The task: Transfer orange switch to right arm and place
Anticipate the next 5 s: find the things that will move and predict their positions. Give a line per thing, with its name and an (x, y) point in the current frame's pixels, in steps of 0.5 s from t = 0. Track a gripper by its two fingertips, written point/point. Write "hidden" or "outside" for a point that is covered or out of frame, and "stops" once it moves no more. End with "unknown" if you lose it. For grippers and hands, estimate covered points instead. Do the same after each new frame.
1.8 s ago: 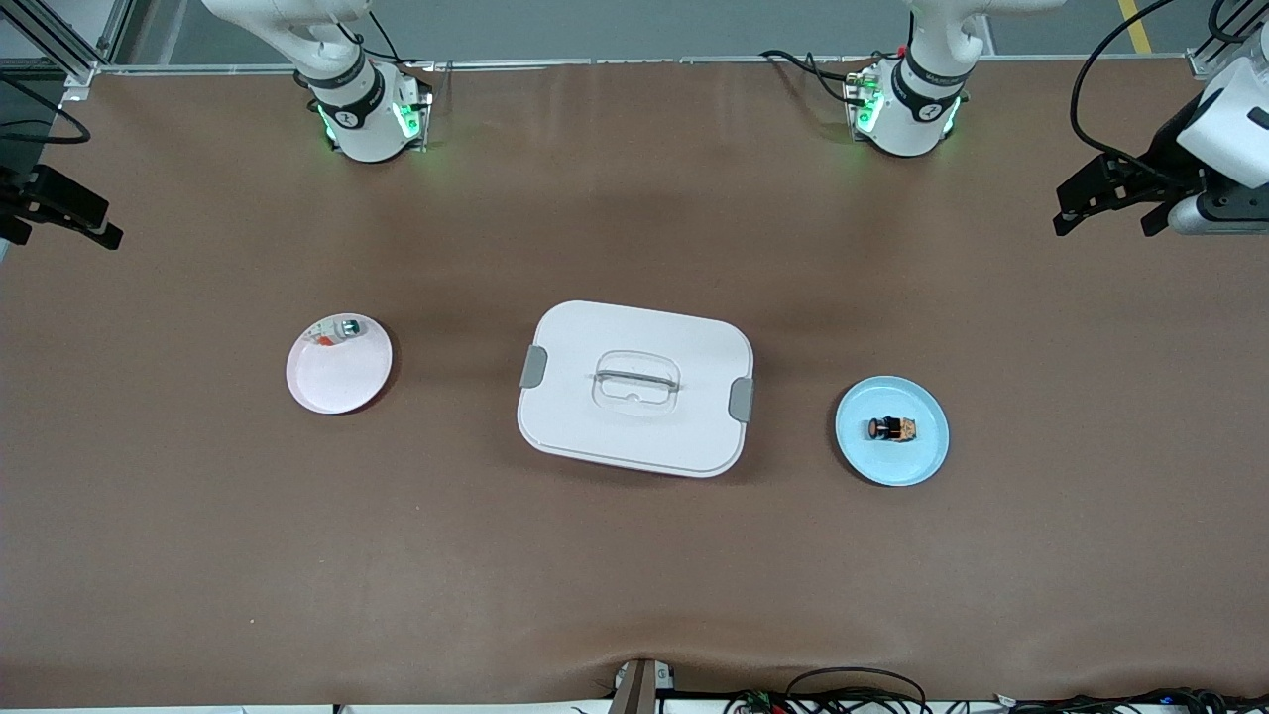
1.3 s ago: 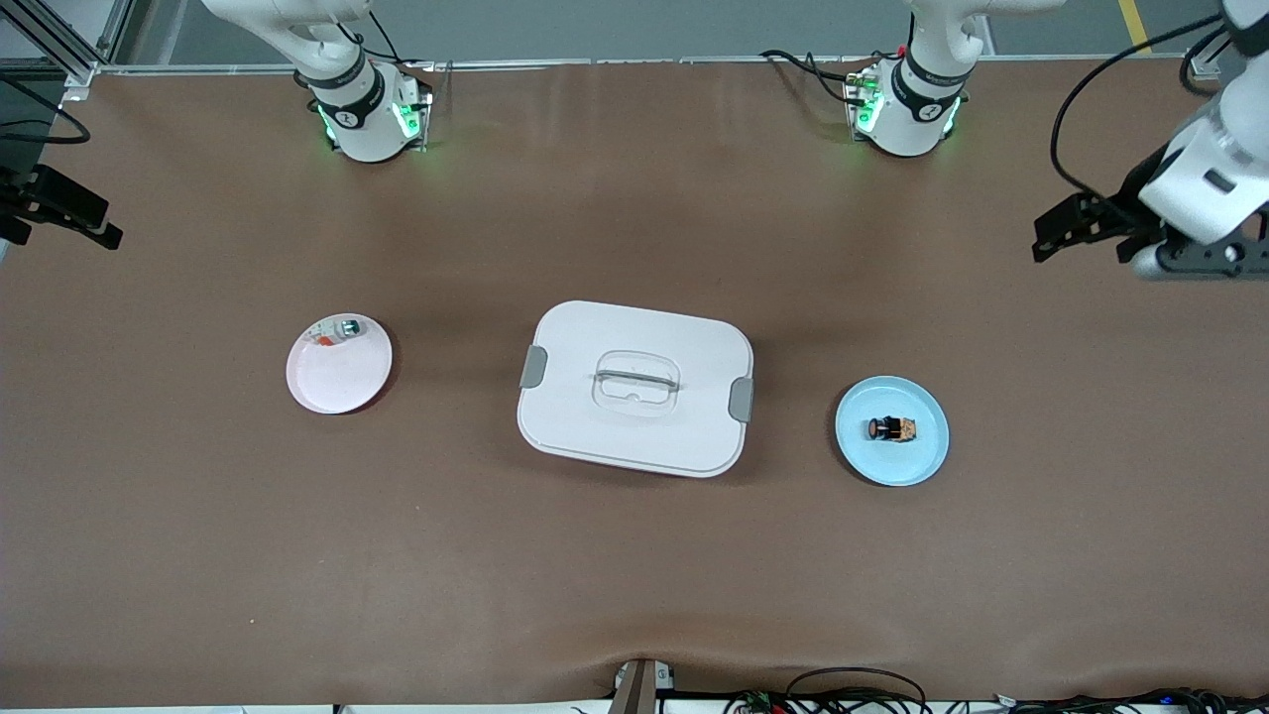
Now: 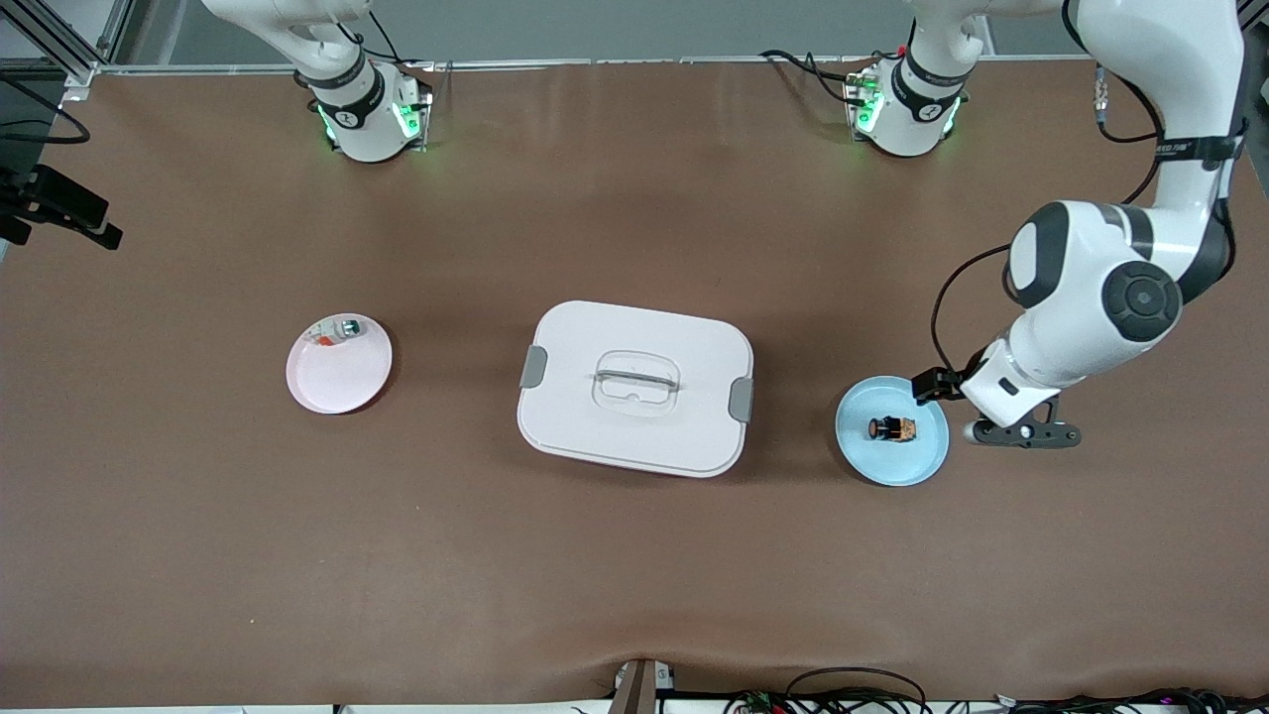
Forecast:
robot's left gripper: (923, 398)/(983, 401) (890, 413)/(946, 418) (876, 422)/(930, 428) (867, 426)/(920, 431) (865, 429)/(917, 433) (864, 431)/(916, 435) (867, 431)/(910, 434) (869, 432)/(908, 434) (886, 420)/(926, 422) (919, 389)/(962, 390) (963, 327)/(1008, 325)

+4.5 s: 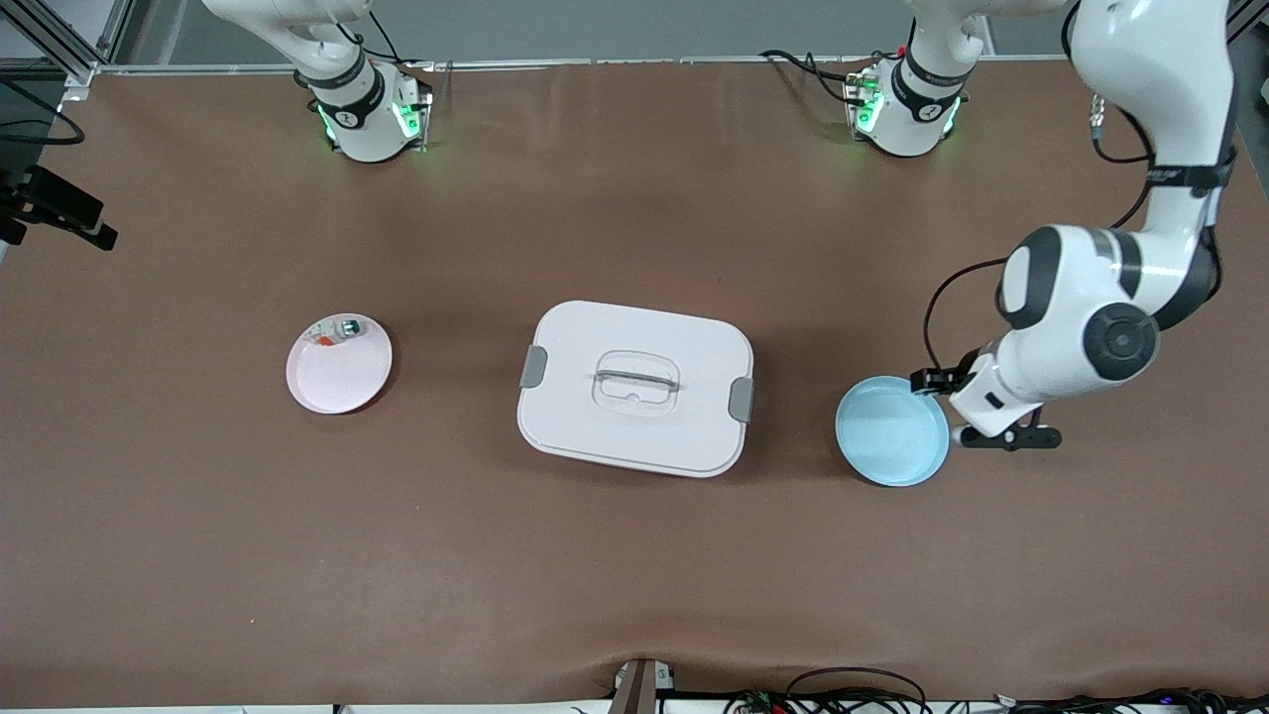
orange and black switch: hidden hidden hidden (912, 175) (846, 151) (775, 143) (721, 146) (666, 159) (620, 177) (597, 184) (597, 184)
robot's left gripper: (920, 388)/(963, 388) (964, 325)/(1010, 323) (968, 272)/(1013, 268) (905, 197)/(947, 191) (831, 172)/(874, 160) (762, 173)/(799, 148) (704, 182)/(730, 142) (647, 220)/(663, 168) (600, 234)/(612, 180) (579, 239)/(591, 186) (579, 240)/(591, 186)
robot's right gripper: (25, 237)/(110, 242) (14, 235)/(98, 242) (9, 240)/(94, 246) (7, 241)/(92, 248) outside/(82, 247) (23, 243)/(106, 246) (127, 243)/(187, 239) (252, 208)/(291, 195) (411, 188)/(454, 177) (474, 158)/(522, 143) (506, 165)/(559, 155)

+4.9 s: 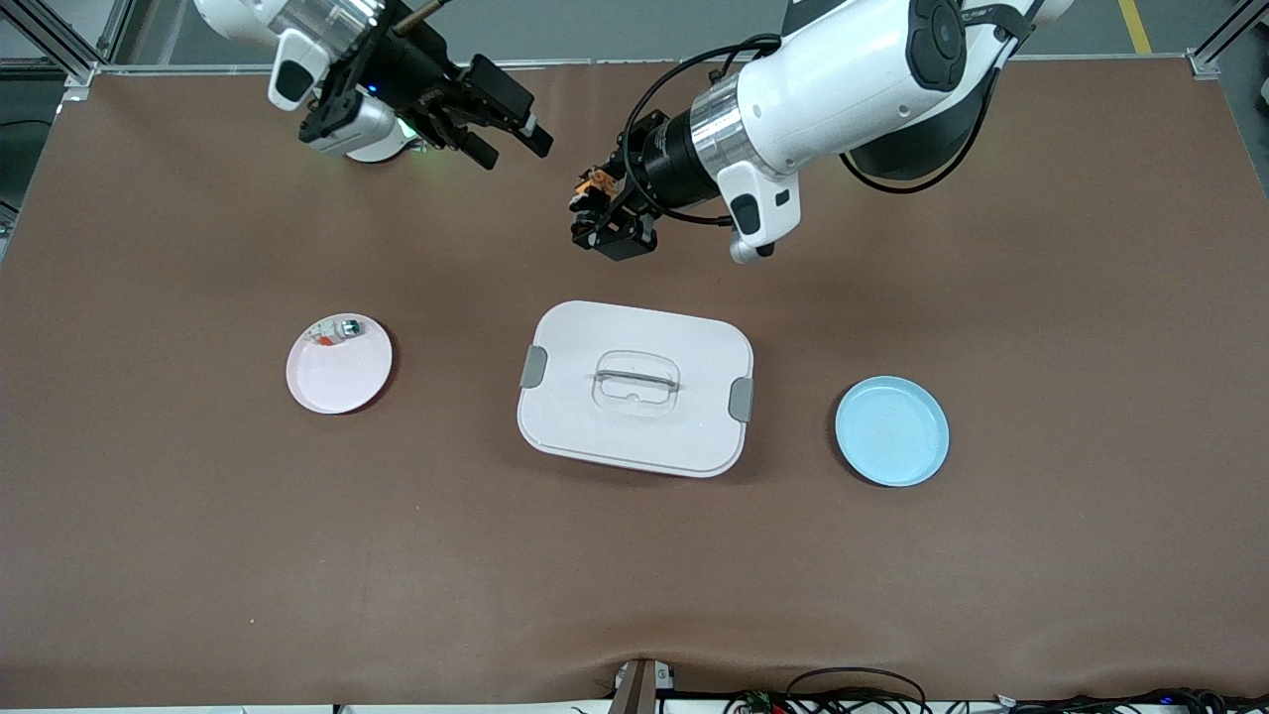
orange and black switch: (597, 184) (597, 184) (597, 188) (595, 190) (593, 190) (593, 190) (593, 206) (590, 225) (579, 250) (533, 269) (461, 275)
robot's left gripper: (579, 239)/(591, 186) (580, 240)/(591, 186) (582, 243)/(594, 189) (581, 242)/(593, 188) (579, 240)/(590, 186) (579, 239)/(591, 186) (586, 252)/(599, 182) (592, 258)/(602, 184) (599, 265)/(608, 190) (643, 262)/(654, 186) (689, 274)/(704, 203)
robot's right gripper: (498, 162)/(548, 151) (535, 185)/(593, 178) (544, 192)/(603, 185) (563, 203)/(625, 197) (592, 207)/(617, 204) (592, 206)/(618, 204) (594, 208)/(617, 207) (594, 213)/(616, 211) (578, 234)/(602, 228) (529, 254)/(554, 244) (440, 267)/(462, 252)

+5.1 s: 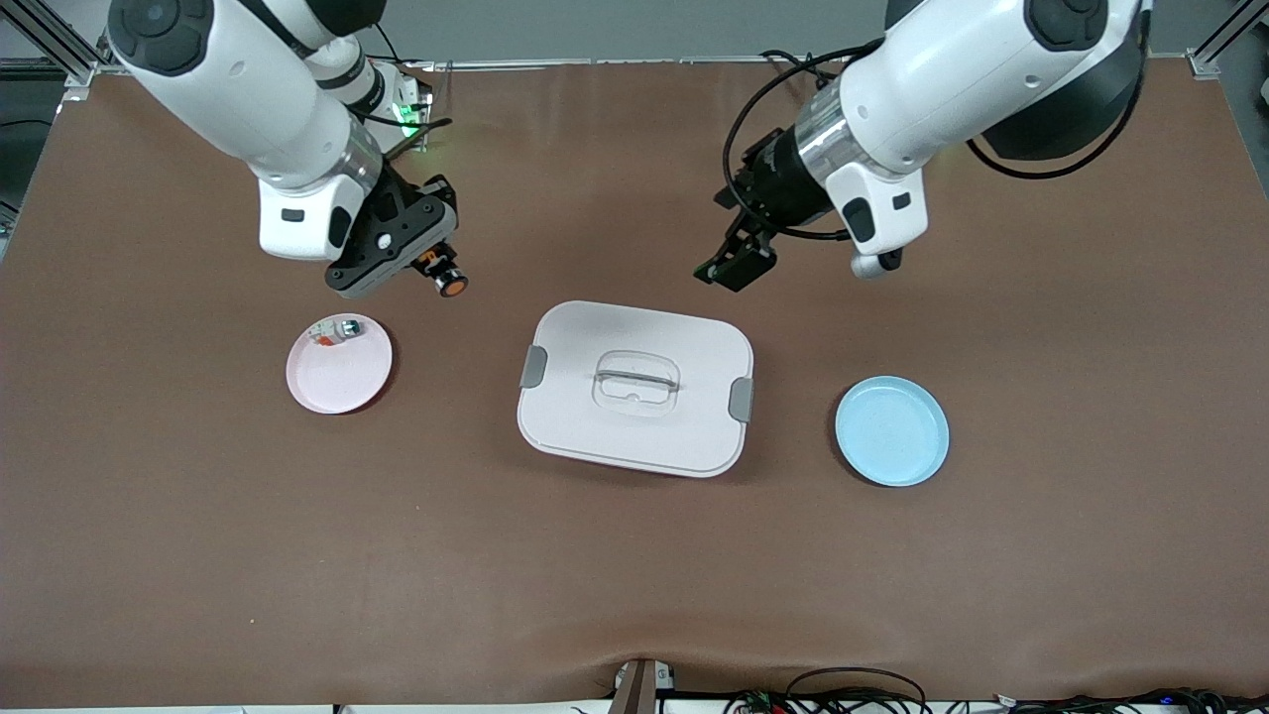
orange and black switch: (446, 276) (366, 285) (322, 291) (324, 301) (326, 311) (328, 322) (331, 337) (333, 351) (337, 359) (340, 366) (343, 371)
robot's left gripper: (702, 275)/(721, 206) (774, 264)/(815, 210) (887, 275)/(946, 241) (957, 288)/(1021, 258) (1042, 298)/(1111, 279) (1094, 287)/(1167, 276) (1070, 273)/(1143, 264) (1041, 245)/(1115, 242) (1039, 235)/(1114, 233) (1053, 230)/(1131, 227) (1061, 257)/(1141, 253)
robot's right gripper: (426, 268)/(448, 252) (343, 290)/(359, 267) (296, 294)/(307, 271) (291, 312)/(300, 291) (311, 318)/(319, 299) (307, 329)/(314, 310) (317, 350)/(323, 333) (322, 359)/(327, 342) (324, 367)/(329, 350) (326, 375)/(331, 358) (332, 380)/(336, 363)

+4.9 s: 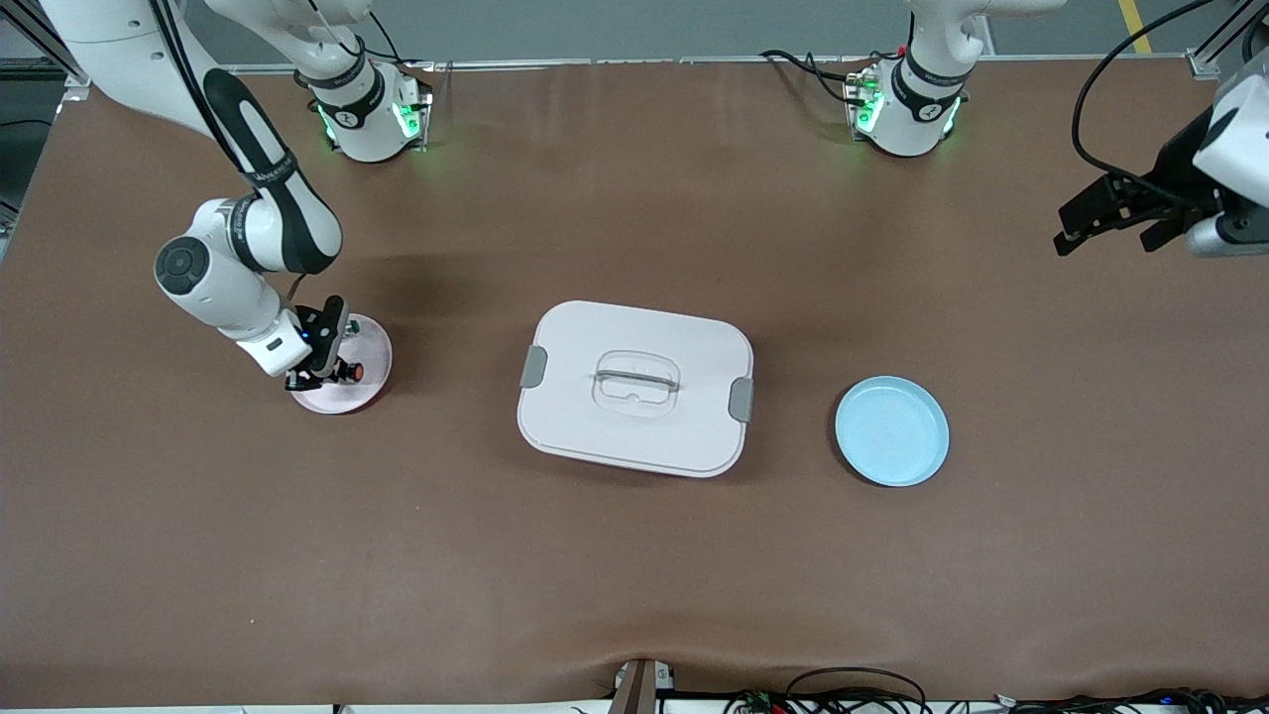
robot's right gripper: (329, 380)/(334, 363) (333, 383)/(338, 361) (325, 395)/(337, 348) (320, 392)/(329, 341) (300, 381)/(311, 327) (261, 355)/(284, 300) (203, 319)/(242, 268) (153, 294)/(215, 262) (92, 289)/(168, 277) (43, 285)/(127, 276) (5, 286)/(88, 266)

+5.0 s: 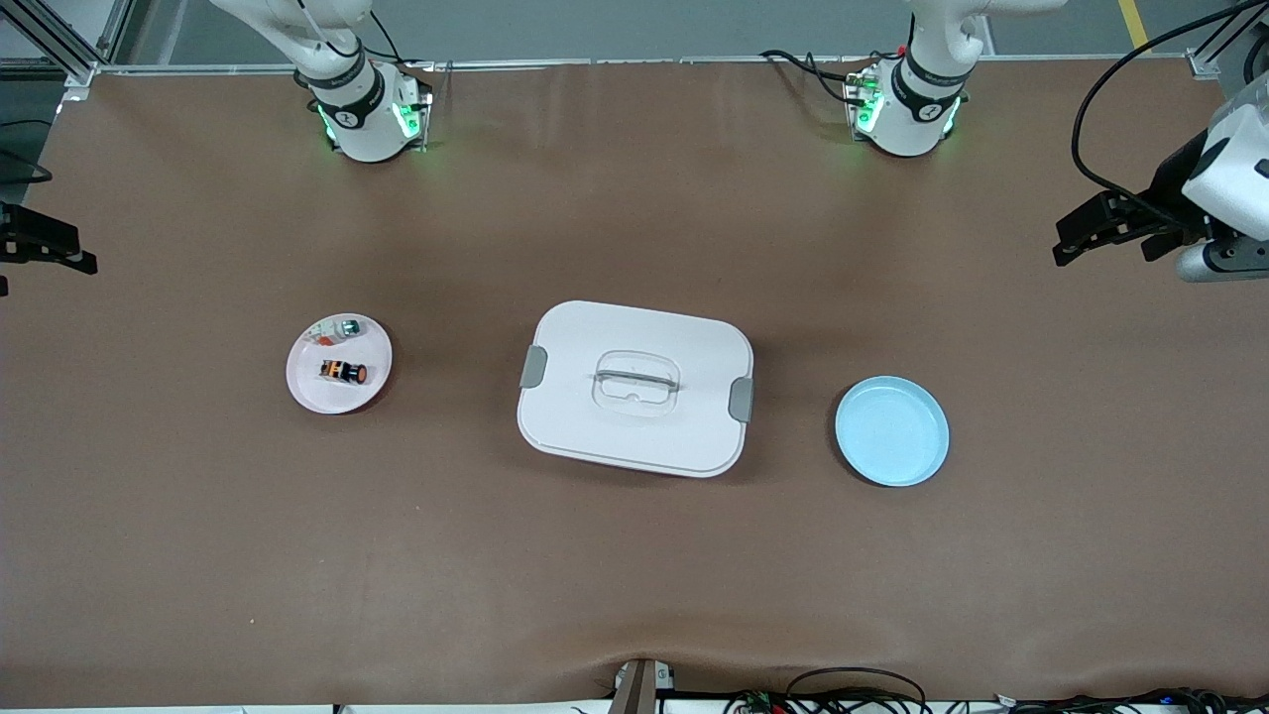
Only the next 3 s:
robot's left gripper: (1060, 259)/(1141, 254) (1059, 253)/(1141, 248) (1054, 235)/(1133, 230) stops
robot's right gripper: (8, 286)/(91, 266) outside/(72, 259) (26, 263)/(111, 254) (22, 255)/(108, 251) (20, 253)/(106, 255) (27, 247)/(112, 248) (29, 246)/(114, 247)

